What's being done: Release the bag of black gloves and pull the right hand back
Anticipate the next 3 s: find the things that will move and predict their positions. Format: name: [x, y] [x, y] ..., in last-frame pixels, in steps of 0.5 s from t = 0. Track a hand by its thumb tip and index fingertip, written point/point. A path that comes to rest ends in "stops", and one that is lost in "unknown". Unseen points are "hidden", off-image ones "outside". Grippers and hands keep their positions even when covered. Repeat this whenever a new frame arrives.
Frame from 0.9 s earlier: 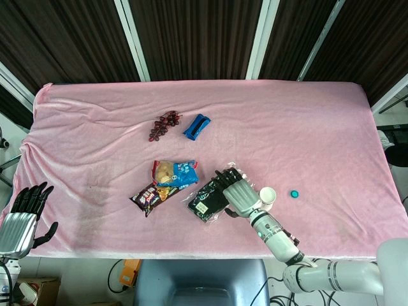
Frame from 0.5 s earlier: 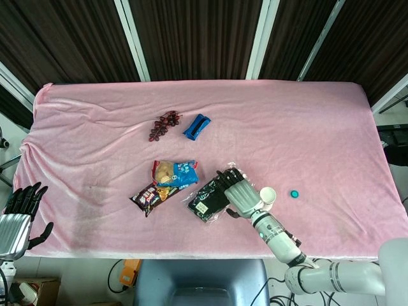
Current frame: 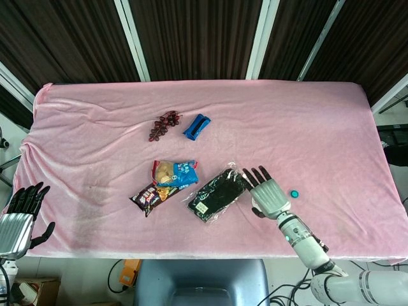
white paper cup: [265, 199] [265, 198] [271, 195] [289, 188] [298, 193] stops
right robot hand: [252, 208]/[242, 178] [262, 207]/[256, 183] [269, 204]/[265, 182] [286, 197]/[284, 174] [295, 200]/[294, 177] [297, 203]/[292, 171] [321, 216]/[324, 180]

